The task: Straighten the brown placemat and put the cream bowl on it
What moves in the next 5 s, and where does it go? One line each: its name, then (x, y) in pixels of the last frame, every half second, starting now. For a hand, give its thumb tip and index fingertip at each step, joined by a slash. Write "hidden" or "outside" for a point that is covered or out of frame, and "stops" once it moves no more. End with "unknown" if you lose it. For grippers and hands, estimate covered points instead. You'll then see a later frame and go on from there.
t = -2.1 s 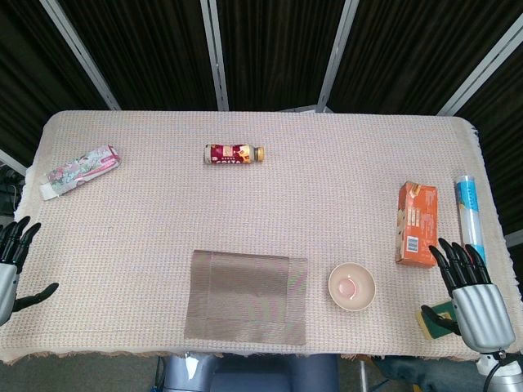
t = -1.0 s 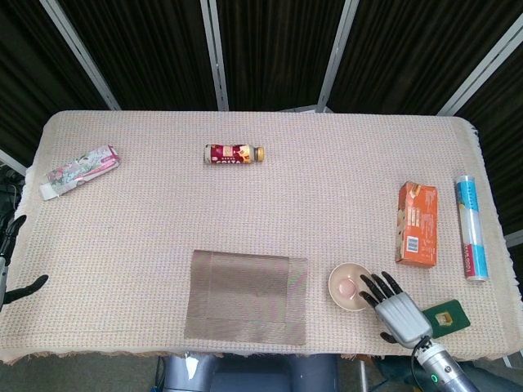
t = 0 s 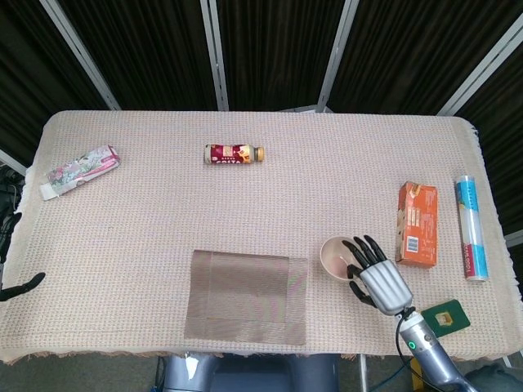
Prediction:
cream bowl: (343, 259) (351, 198) (359, 196) (362, 199) stops
left robot hand: (43, 274)/(20, 214) (44, 269)/(21, 210) (45, 269)/(23, 211) (61, 278)/(47, 219) (125, 309)/(134, 278) (164, 330)/(174, 315) (178, 338)/(190, 323) (181, 339)/(192, 325) (188, 336)/(196, 326) (191, 332)/(195, 327) (196, 324)/(200, 318)
right robot hand: (351, 283)/(350, 274) (356, 221)/(356, 213) (362, 219)/(361, 185) (390, 232)/(392, 180) (414, 268)/(422, 210) (419, 290)/(432, 230) (421, 285)/(433, 225) (422, 284)/(436, 225) stops

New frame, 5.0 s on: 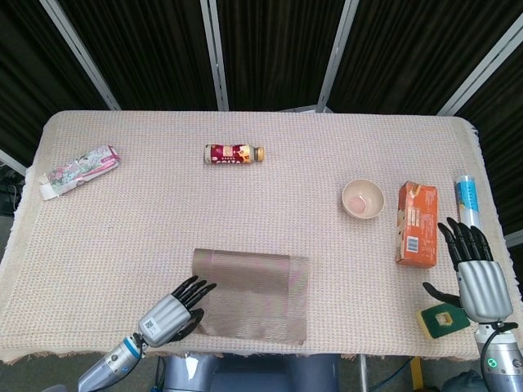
brown placemat: (248, 295) (247, 295) (237, 252) (228, 252) stops
left robot hand: (196, 324)/(200, 318) (211, 251)/(215, 245) (168, 194)/(171, 187) (134, 210)/(123, 156) (83, 244)/(64, 186) (75, 256)/(57, 197) stops
right robot hand: (424, 283)/(439, 224) (427, 280)/(444, 220) (426, 281)/(440, 221) (415, 287)/(422, 228) (360, 294)/(336, 252) (322, 308)/(293, 276) (304, 309)/(276, 280) (294, 303)/(268, 278) (290, 295)/(271, 277) (292, 295)/(279, 280) (291, 299)/(282, 288)

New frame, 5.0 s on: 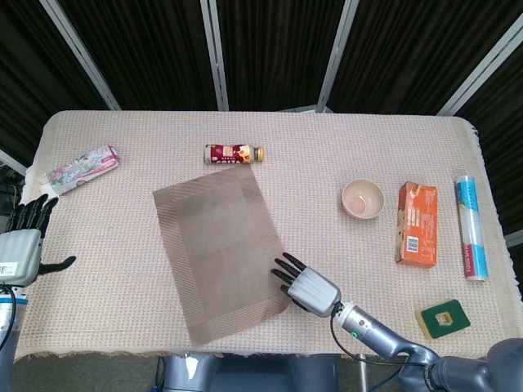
brown placemat: (225, 252) (275, 276) (294, 265) stops
left robot hand: (75, 258)/(57, 198) (77, 262)/(60, 203) (72, 262)/(55, 203) (80, 262)/(69, 204) (117, 261)/(125, 210) (169, 262)/(186, 234) (187, 270)/(206, 244) (195, 271)/(214, 246) (198, 272)/(216, 249) (198, 272)/(216, 249) (205, 267)/(220, 250)
right robot hand: (291, 299)/(282, 288) (351, 301)/(344, 292) (359, 265)/(347, 252) (362, 258)/(346, 234) (391, 272)/(384, 217) (400, 286)/(407, 227) (401, 285)/(409, 226) (402, 286)/(410, 226) stops

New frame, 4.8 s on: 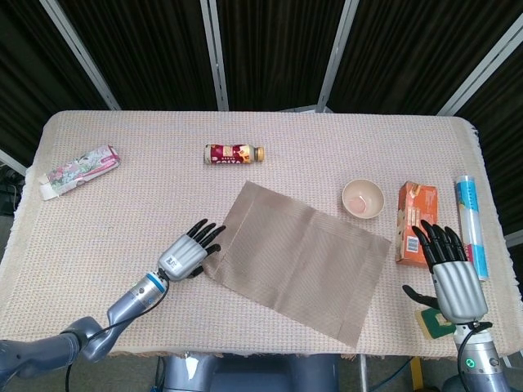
brown placemat: (294, 262) (296, 262) (297, 262) (290, 269) (274, 279) (257, 286) (249, 288) stops
left robot hand: (203, 268)/(219, 249) (209, 267)/(222, 252) (216, 261)/(222, 254) (210, 275)/(214, 270) (199, 303)/(202, 299) (182, 311)/(186, 308) (175, 314)/(178, 310) (150, 323)/(177, 271) (105, 281)/(102, 222) (81, 263)/(66, 202) (75, 259)/(58, 199)
right robot hand: (404, 287)/(413, 227) (404, 287)/(413, 227) (404, 287)/(414, 227) (405, 287)/(415, 228) (405, 288)/(414, 228) (404, 289)/(414, 229) (404, 289)/(415, 229) (404, 289)/(415, 229) (401, 287)/(405, 227) (382, 255)/(379, 209) (366, 232)/(363, 204)

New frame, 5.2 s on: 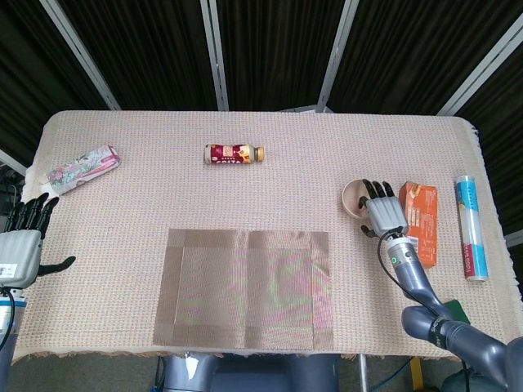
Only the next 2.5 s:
cream bowl: (363, 199) (359, 198) (335, 209) (283, 240) (236, 271) (235, 277)
right robot hand: (362, 227)/(360, 206) (359, 219)/(359, 210) (345, 227)/(343, 219) (300, 259)/(296, 250) (255, 285)/(249, 278) (253, 290)/(246, 283)

